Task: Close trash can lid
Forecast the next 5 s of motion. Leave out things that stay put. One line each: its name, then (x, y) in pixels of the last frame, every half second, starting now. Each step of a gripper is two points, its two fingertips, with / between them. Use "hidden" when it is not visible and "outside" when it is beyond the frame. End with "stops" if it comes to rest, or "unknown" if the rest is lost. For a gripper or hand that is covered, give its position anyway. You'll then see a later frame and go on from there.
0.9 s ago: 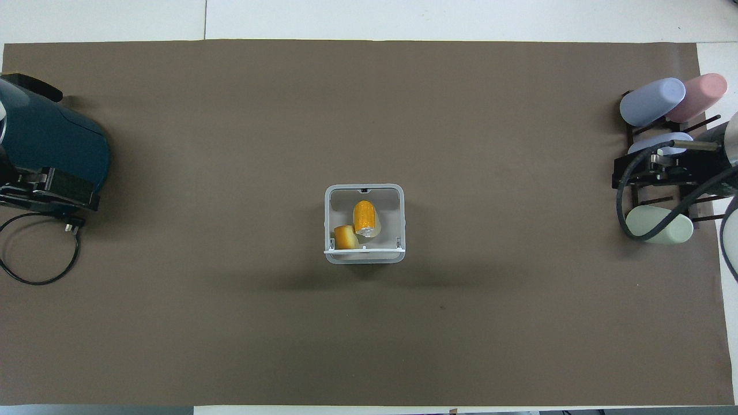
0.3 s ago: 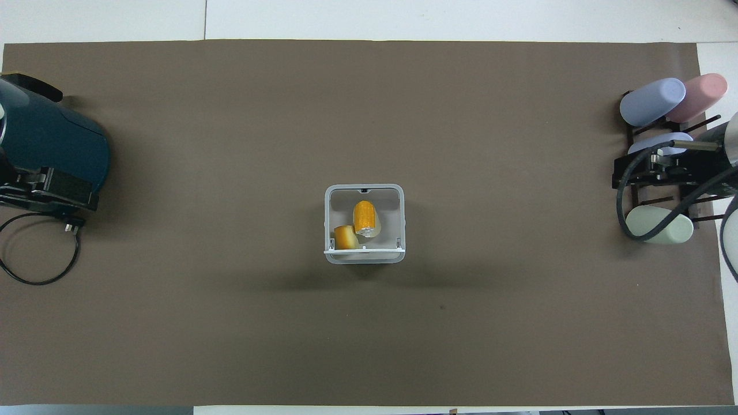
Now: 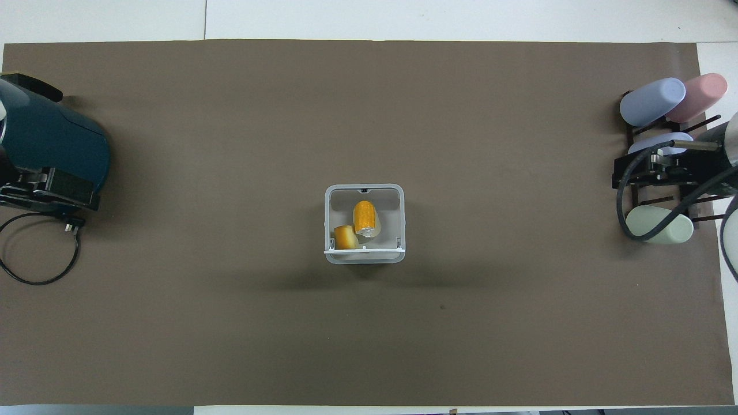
white trash can lid: (364, 252) (364, 252) (364, 252) (364, 247) (364, 234) (364, 225) stops
robot's left gripper: (98, 201)/(35, 198) (272, 247)/(244, 245) (351, 304)/(350, 304) (358, 257)/(357, 257) (351, 218)/(350, 218) (355, 200)/(354, 200) (356, 195)/(355, 195) (356, 195)/(356, 195) (354, 195)/(353, 195) (304, 183)/(303, 183) (157, 188)/(116, 187)

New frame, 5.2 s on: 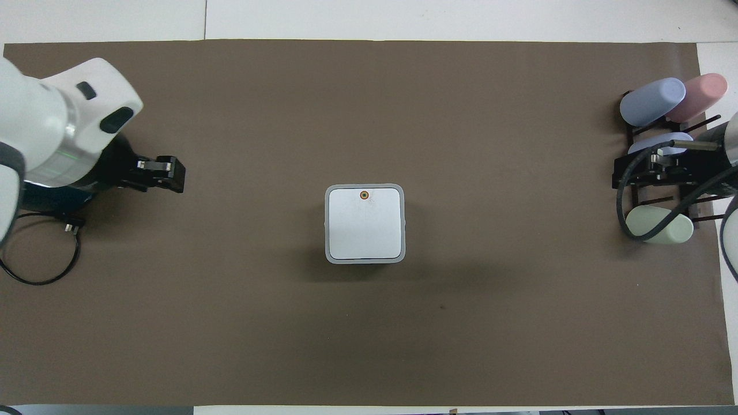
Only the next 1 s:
robot's left gripper: (118, 198)/(58, 194) (96, 214)/(30, 209) (95, 212)/(29, 209)

